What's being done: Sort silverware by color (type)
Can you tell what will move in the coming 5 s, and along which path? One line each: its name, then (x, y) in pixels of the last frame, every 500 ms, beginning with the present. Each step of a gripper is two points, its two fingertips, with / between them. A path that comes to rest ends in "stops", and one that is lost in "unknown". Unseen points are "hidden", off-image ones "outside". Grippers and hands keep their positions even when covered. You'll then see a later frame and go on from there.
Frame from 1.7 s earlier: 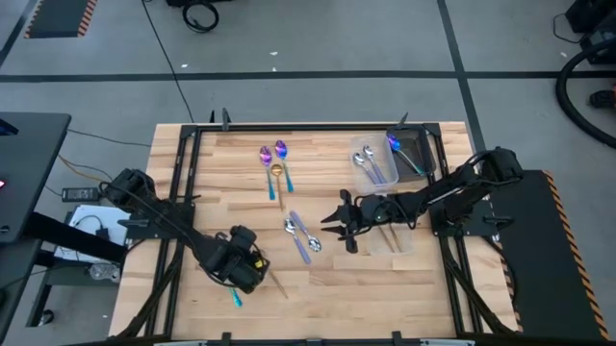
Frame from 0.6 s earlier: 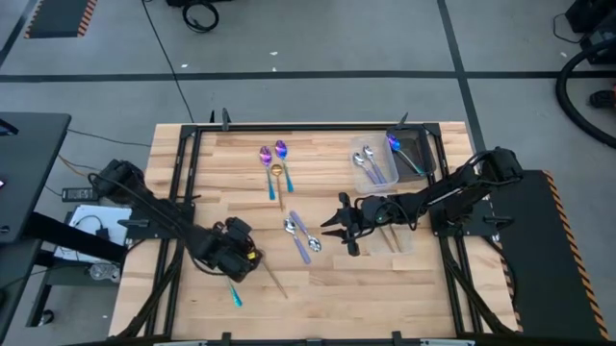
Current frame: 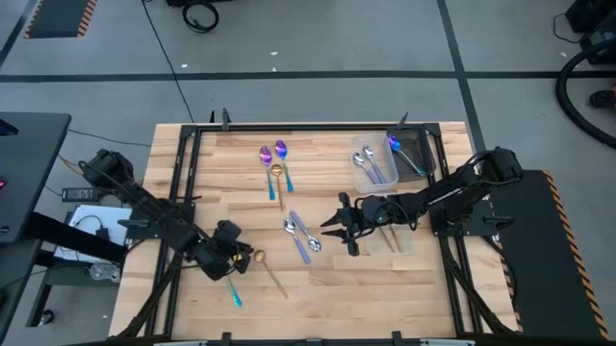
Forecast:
gold spoon: (270, 274) (270, 274) (271, 274) (272, 275) (277, 273) (294, 256) (305, 238) (314, 224) (318, 218) (318, 215) (334, 209)
robot's left gripper: (251, 247)/(254, 251) (252, 247)/(258, 252) (254, 249)/(261, 254) (260, 254)/(262, 255) (266, 252)/(266, 252) (284, 233)/(284, 234) (298, 219)/(298, 220) (304, 207)/(305, 208) (308, 200)/(308, 201) (308, 199)/(309, 201) (300, 197)/(307, 210)
robot's right gripper: (322, 234)/(321, 227) (321, 235)/(320, 228) (322, 236)/(320, 229) (321, 236)/(320, 229) (321, 236)/(320, 229) (320, 235)/(319, 228) (320, 236)/(320, 225) (317, 231)/(317, 221) (316, 221)/(316, 216) (316, 218)/(316, 217) (333, 213)/(334, 212)

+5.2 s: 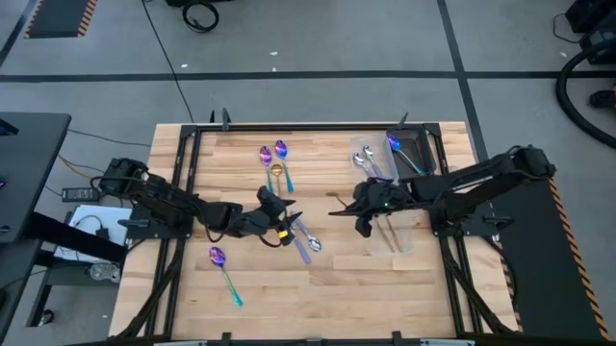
gold spoon: (342, 206) hidden hidden hidden (381, 229) stops
robot's left gripper: (296, 202)/(302, 213) (296, 220)/(301, 230) (295, 220)/(299, 230) (292, 223)/(297, 233) (290, 223)/(296, 233) (287, 233)/(292, 242) (286, 239)/(291, 246) (287, 222)/(293, 230) (288, 206)/(295, 213) (272, 189)/(280, 194) (265, 177)/(272, 182)
robot's right gripper: (345, 211)/(346, 210) (376, 210)/(377, 209) (390, 220)/(390, 219) (391, 219)/(393, 217) (376, 220)/(378, 217) (356, 209)/(357, 204) (353, 209)/(354, 204) (343, 201)/(344, 196) (345, 205)/(346, 200) (336, 213)/(337, 208) (334, 219)/(334, 215)

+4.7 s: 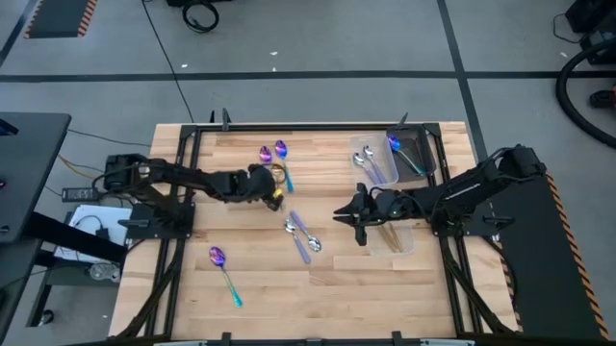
iridescent purple spoon: (268, 173) (268, 173) (268, 173) (268, 173) (268, 173) (266, 173) (263, 174) (264, 178) (265, 187) (267, 190) (274, 191)
gold spoon: (278, 186) (278, 186) (278, 186) (278, 186) (278, 186) (278, 186) (278, 186) (279, 191) (282, 202) stops
robot's left gripper: (266, 185)/(275, 190) (261, 175)/(268, 180) (262, 168)/(268, 171) (260, 164)/(271, 168) (267, 163)/(278, 167) (260, 168)/(271, 171) (259, 175)/(267, 179) (260, 179)/(261, 179) (266, 188)/(267, 188) (269, 191)/(269, 191) (276, 191)/(277, 191)

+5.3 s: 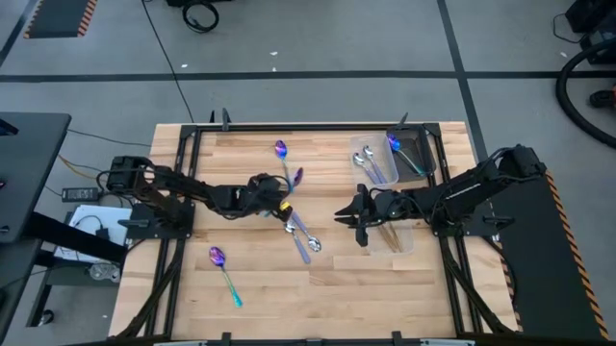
iridescent purple spoon: (284, 192) (296, 190) (305, 189) (313, 191) (319, 193) (330, 198) (329, 198) (332, 199) (333, 200) (340, 198) (354, 185)
robot's left gripper: (286, 193)/(287, 193) (298, 191)/(298, 191) (308, 183)/(308, 184) (315, 190)/(315, 190) (322, 193)/(322, 193) (334, 197)/(334, 197) (333, 196)/(333, 196) (337, 198)/(337, 198) (337, 197)/(338, 199) (327, 198)/(331, 208) (319, 206)/(322, 215)
robot's right gripper: (334, 219)/(335, 214) (334, 218)/(335, 213) (331, 210)/(332, 204) (330, 210)/(331, 202) (330, 213)/(331, 205) (332, 218)/(332, 209) (328, 209)/(328, 200) (327, 204)/(327, 198) (327, 204)/(327, 203) (332, 208)/(332, 208) (348, 194)/(348, 194)

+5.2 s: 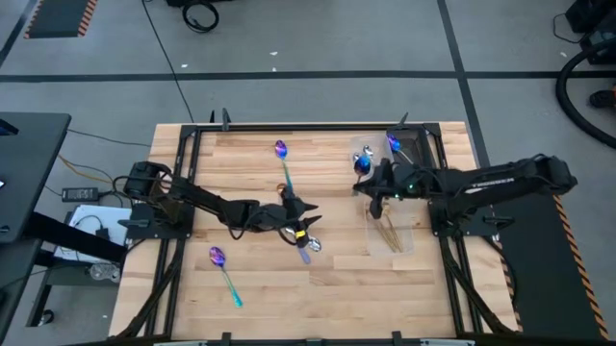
iridescent purple spoon: (361, 178) (370, 156) (387, 144) (404, 142) (407, 152) stops
robot's left gripper: (318, 207)/(322, 216) (316, 209)/(319, 218) (315, 211)/(318, 220) (315, 211)/(318, 220) (315, 211)/(318, 220) (293, 203)/(299, 209) (279, 193)/(285, 200) (279, 192)/(284, 199) (277, 193)/(282, 201) (279, 203)/(284, 210) (279, 195)/(284, 202)
robot's right gripper: (353, 187)/(354, 186) (365, 165)/(366, 164) (387, 156)/(388, 156) (413, 154)/(414, 154) (419, 161)/(422, 158) (415, 151)/(421, 146) (387, 143)/(392, 138) (372, 159)/(376, 153) (361, 174)/(364, 168) (355, 187)/(356, 181) (346, 210)/(346, 203)

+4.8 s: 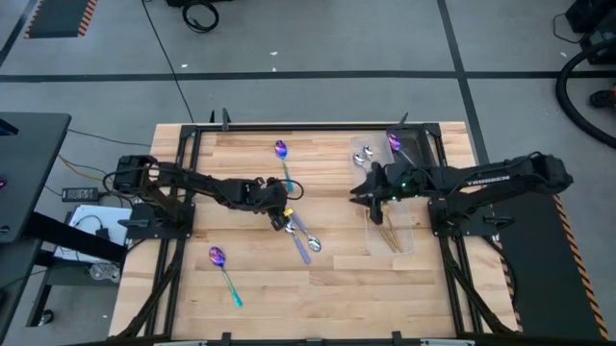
gold spoon: hidden (283, 205) (283, 205) (283, 205) hidden hidden hidden hidden hidden hidden (315, 209)
robot's left gripper: (279, 201)/(284, 208) (276, 184)/(281, 191) (278, 194)/(285, 199) (282, 197)/(288, 201) (282, 195)/(291, 199) (277, 198)/(286, 201) (277, 203)/(277, 203) (280, 204)/(281, 204) (295, 202)/(296, 203) (301, 199)/(302, 200) (320, 205)/(321, 206)
robot's right gripper: (349, 200)/(350, 193) (341, 220)/(340, 212) (334, 225)/(334, 218) (333, 227)/(333, 220) (333, 229)/(334, 221) (333, 229)/(334, 222) (333, 230)/(333, 222) (333, 229)/(334, 222) (332, 224)/(333, 217) (342, 213)/(343, 205) (350, 207)/(351, 200)

